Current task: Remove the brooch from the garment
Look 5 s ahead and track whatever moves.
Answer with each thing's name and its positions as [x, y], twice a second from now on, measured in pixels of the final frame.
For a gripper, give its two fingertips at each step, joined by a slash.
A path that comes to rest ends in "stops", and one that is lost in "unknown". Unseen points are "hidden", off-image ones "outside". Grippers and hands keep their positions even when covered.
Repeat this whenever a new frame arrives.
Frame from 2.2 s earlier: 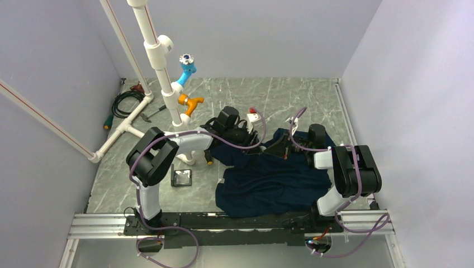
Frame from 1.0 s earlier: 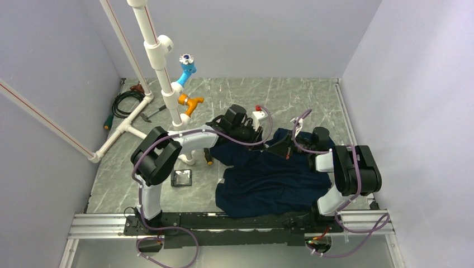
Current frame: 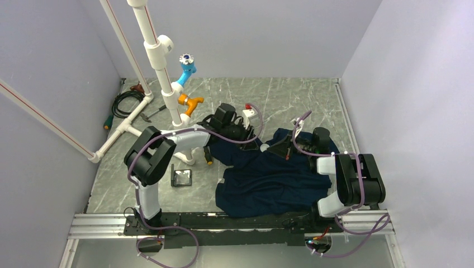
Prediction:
robot's left gripper: [256, 144]/[258, 148] [257, 143]/[259, 147] [260, 146]/[261, 150] [262, 150]/[262, 150] [259, 148]/[259, 148] [250, 142]/[250, 142] [254, 145]/[254, 145] [260, 141]/[260, 141] [266, 145]/[266, 145] stops
robot's right gripper: [267, 148]/[267, 148] [266, 150]/[266, 150] [266, 151]/[266, 151] [266, 151]/[266, 151] [266, 151]/[268, 148] [269, 150]/[271, 146] [271, 150]/[275, 140] [276, 153]/[279, 141] [276, 152]/[278, 143] [274, 151]/[275, 142] [272, 150]/[273, 144]

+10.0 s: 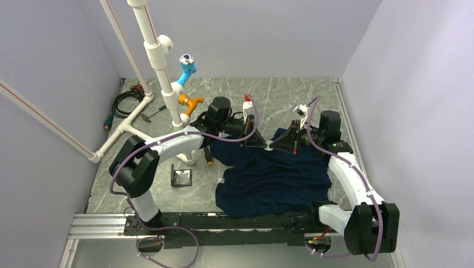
round brooch: [269, 145] [268, 146] [268, 146] [261, 156] [238, 161] hidden hidden hidden hidden hidden [181, 178]
robot's left gripper: [267, 146]/[267, 146] [266, 146]/[266, 146] [264, 147]/[264, 147] [263, 153]/[263, 153] [228, 164]/[228, 164] [196, 168]/[196, 168] [179, 176]/[179, 176] [179, 173]/[179, 173] [179, 173]/[179, 174] [181, 170]/[182, 182] [204, 165]/[203, 180]
robot's right gripper: [270, 145]/[270, 144] [270, 145]/[270, 145] [271, 149]/[272, 144] [277, 145]/[281, 136] [283, 137]/[288, 128] stops

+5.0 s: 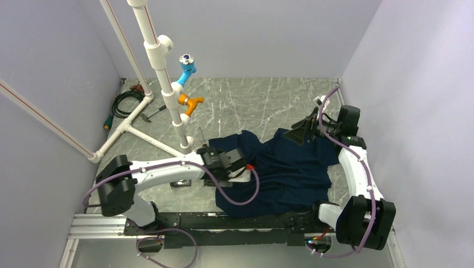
navy blue T-shirt: [273, 173] [274, 172] [275, 171] [275, 171] [276, 170] [276, 169] [276, 168] [276, 165] stops
robot's left gripper: [209, 163]/[208, 178] [249, 138]/[248, 150] [240, 130]/[241, 136] [238, 134]/[239, 136] [223, 123]/[223, 124] [241, 131]/[243, 141] [243, 136]/[243, 137] [228, 121]/[228, 121] [229, 120]/[230, 127] [243, 132]/[243, 136] [241, 147]/[241, 147]
robot's right gripper: [284, 134]/[292, 126] [304, 129]/[315, 125] [303, 141]/[312, 138] [302, 147]/[308, 145] [314, 140]/[320, 138] [306, 129]/[313, 126] [293, 143]/[299, 140] [296, 131]/[302, 129] [294, 124]/[303, 120] [275, 107]/[282, 104] [261, 120]/[265, 118]

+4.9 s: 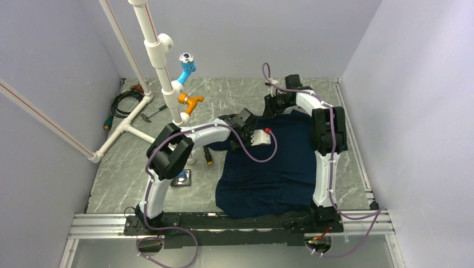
navy blue T-shirt: [276, 161] [276, 161] [275, 157] [274, 155] [273, 153] [273, 153] [274, 151] [276, 148] stops
robot's left gripper: [241, 146]/[241, 147] [242, 146]/[243, 155] [246, 140]/[247, 149] [244, 137]/[245, 146] [243, 121]/[245, 129] [234, 115]/[235, 119] [228, 117]/[228, 119] [223, 107]/[223, 109] [221, 104]/[221, 110] [236, 98]/[240, 114] [241, 117]/[246, 139]
robot's right gripper: [262, 118]/[266, 116] [259, 120]/[264, 118] [259, 106]/[264, 104] [257, 97]/[266, 94] [287, 87]/[298, 83] [305, 120]/[311, 117] [309, 115]/[314, 112] [308, 109]/[317, 105] [305, 108]/[319, 102] [304, 93]/[320, 85] [291, 119]/[307, 109]

